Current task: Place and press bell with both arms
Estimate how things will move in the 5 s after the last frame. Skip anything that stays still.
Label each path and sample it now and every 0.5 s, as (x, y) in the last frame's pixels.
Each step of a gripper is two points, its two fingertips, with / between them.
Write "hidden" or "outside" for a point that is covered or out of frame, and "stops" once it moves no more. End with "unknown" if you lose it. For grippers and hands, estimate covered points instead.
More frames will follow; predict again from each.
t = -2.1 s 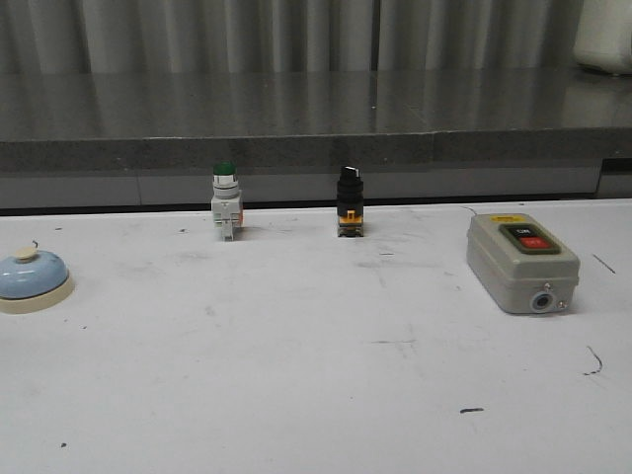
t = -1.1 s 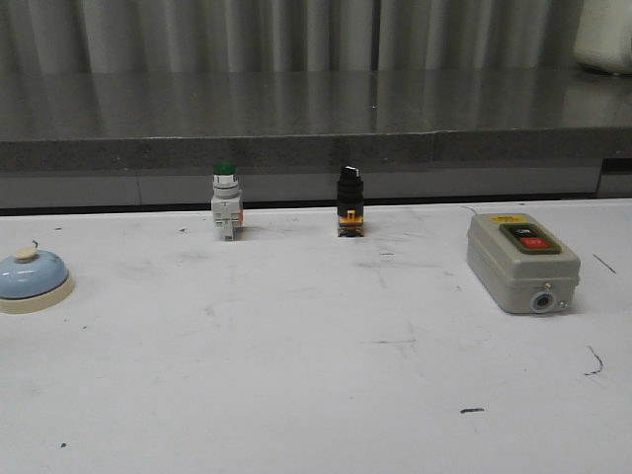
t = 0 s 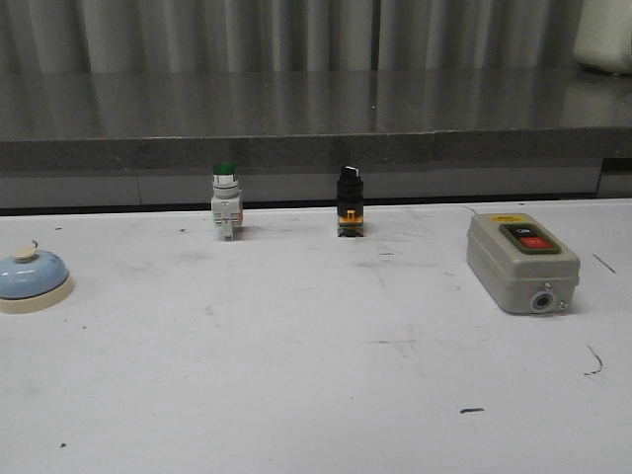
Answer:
blue bell with cream base: (31, 281) (31, 281) (31, 281) (31, 281) (31, 281) (28, 281) (44, 276) (133, 258) (256, 270) (272, 290) (268, 307)
robot's left gripper: outside outside outside outside outside/(46, 246) (8, 293)/(67, 295) (12, 292)/(64, 294) (129, 268)/(179, 280) (277, 267)/(326, 287) (268, 301)/(314, 324) (261, 309)/(310, 334)

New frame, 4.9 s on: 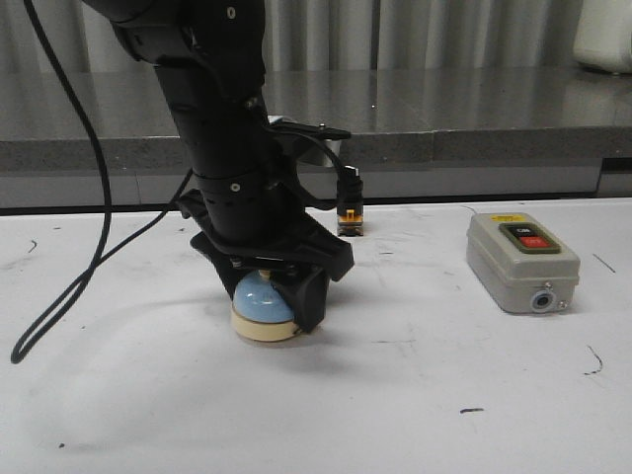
robot's left gripper: (262, 308)/(310, 333) (259, 307)/(313, 334) (232, 127)/(296, 140) outside/(36, 28) outside stops
robot's right gripper: outside outside outside outside outside outside (465, 17)/(466, 16) (254, 174)/(254, 174) (259, 276)/(259, 276) (254, 188)/(254, 188) (451, 13)/(451, 13)

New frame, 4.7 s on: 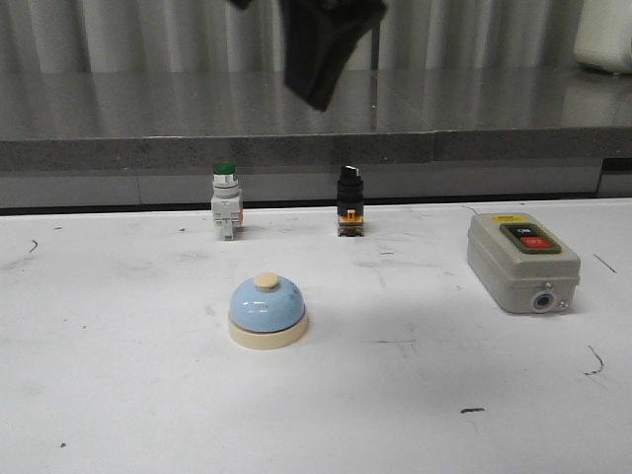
robot's right gripper: (303, 84)/(303, 84) outside outside stops

